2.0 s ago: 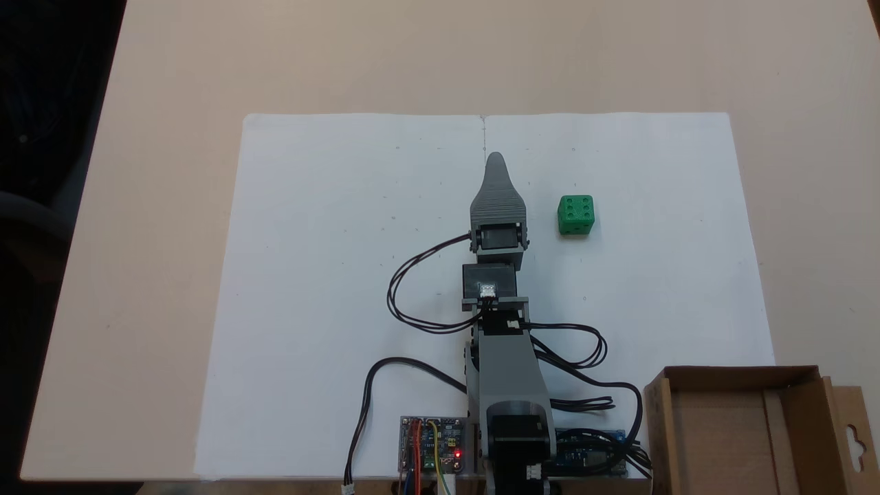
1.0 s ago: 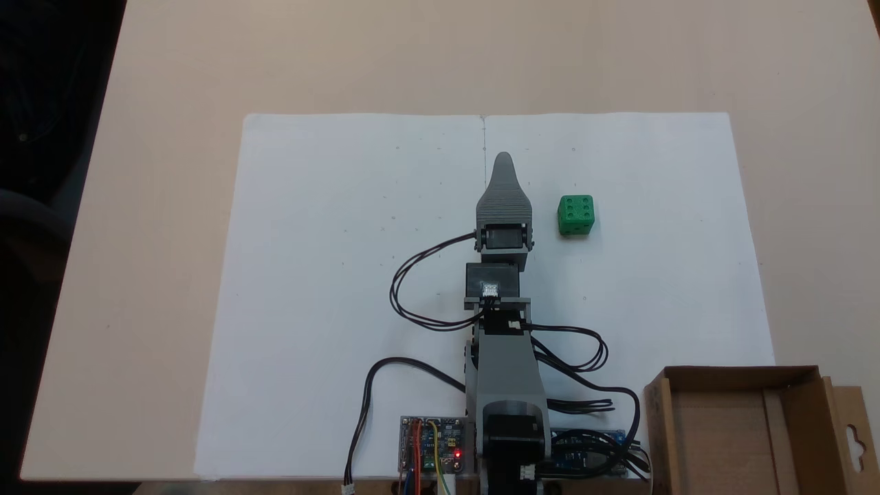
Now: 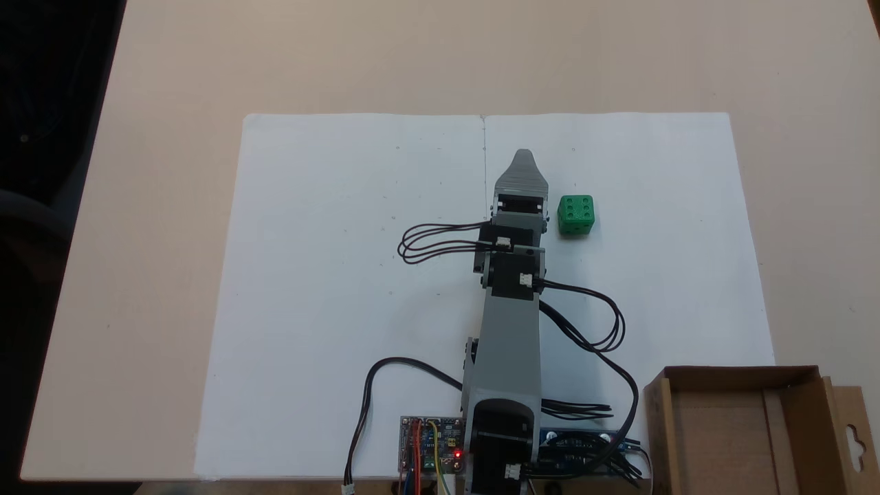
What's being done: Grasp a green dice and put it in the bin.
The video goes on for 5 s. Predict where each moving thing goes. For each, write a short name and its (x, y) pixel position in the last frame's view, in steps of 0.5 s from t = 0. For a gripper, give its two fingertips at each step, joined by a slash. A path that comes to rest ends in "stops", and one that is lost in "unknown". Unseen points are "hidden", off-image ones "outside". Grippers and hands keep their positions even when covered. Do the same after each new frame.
gripper: (520, 136)/(514, 179) (548, 148)/(537, 196) (597, 128)/(590, 179) (611, 155)/(609, 205) (601, 166)/(601, 212) (584, 169)/(587, 212) (589, 164)/(590, 207) (585, 164)/(581, 207) (579, 166)/(577, 207) stops

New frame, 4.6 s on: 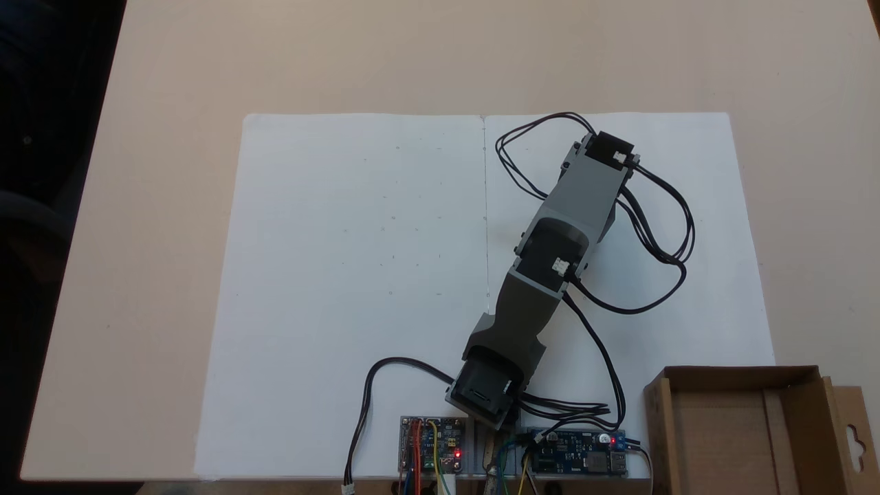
gripper: (582, 172)/(579, 213) (578, 172)/(576, 213) (577, 177)/(575, 215) (573, 179)/(574, 216) (576, 180)/(578, 217) (581, 184)/(583, 214) (583, 192)/(583, 213) (615, 152)/(614, 175) (727, 154)/(714, 181) (824, 316)/(793, 332) (818, 401)/(784, 409)

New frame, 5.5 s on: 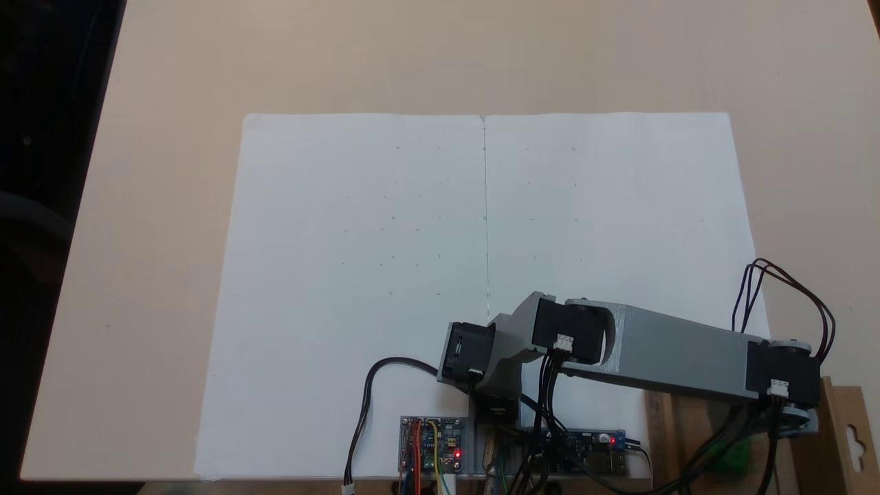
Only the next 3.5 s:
green dice: (730, 454) (706, 476) stops
gripper: (824, 401)/(763, 414) outside/(843, 335) (827, 48)/(778, 93) (575, 61)/(557, 110) (511, 112)/(503, 156) (492, 166)/(493, 202) (496, 156)/(495, 181) (499, 153)/(498, 169)

